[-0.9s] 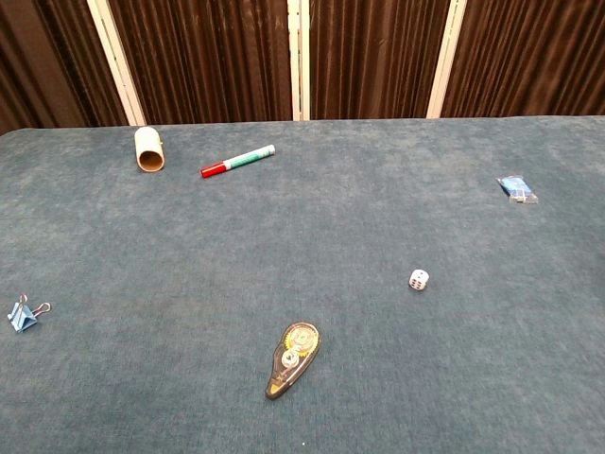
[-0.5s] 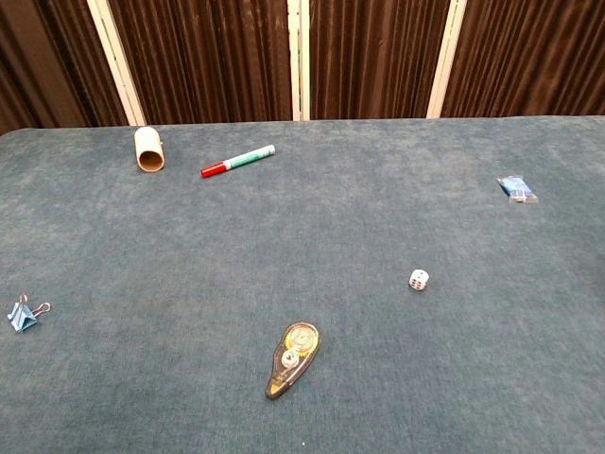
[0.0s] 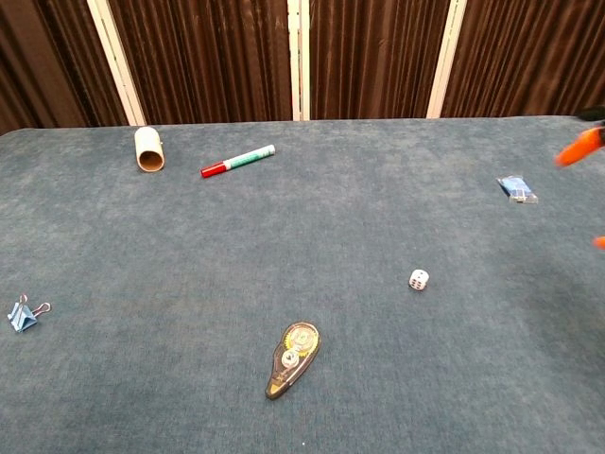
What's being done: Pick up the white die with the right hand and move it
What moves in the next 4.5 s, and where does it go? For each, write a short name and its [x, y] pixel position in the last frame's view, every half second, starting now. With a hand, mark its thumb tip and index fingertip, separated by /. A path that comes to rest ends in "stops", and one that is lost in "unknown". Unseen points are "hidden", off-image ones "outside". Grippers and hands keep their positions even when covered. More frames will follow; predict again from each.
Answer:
white die: [419, 280] [419, 280] [419, 280] [419, 280] [426, 273] [430, 268] [430, 239] [423, 207] [356, 303] [343, 340]
robot hand with orange fingertips: [595, 242]/[558, 162] [449, 278]/[432, 219] [425, 285]/[413, 242] [415, 296]/[405, 256] [419, 284]/[408, 259] [429, 275]/[425, 258] [430, 247]/[428, 229] [444, 162]/[434, 124] [503, 171]/[493, 120] [589, 129]/[596, 66]

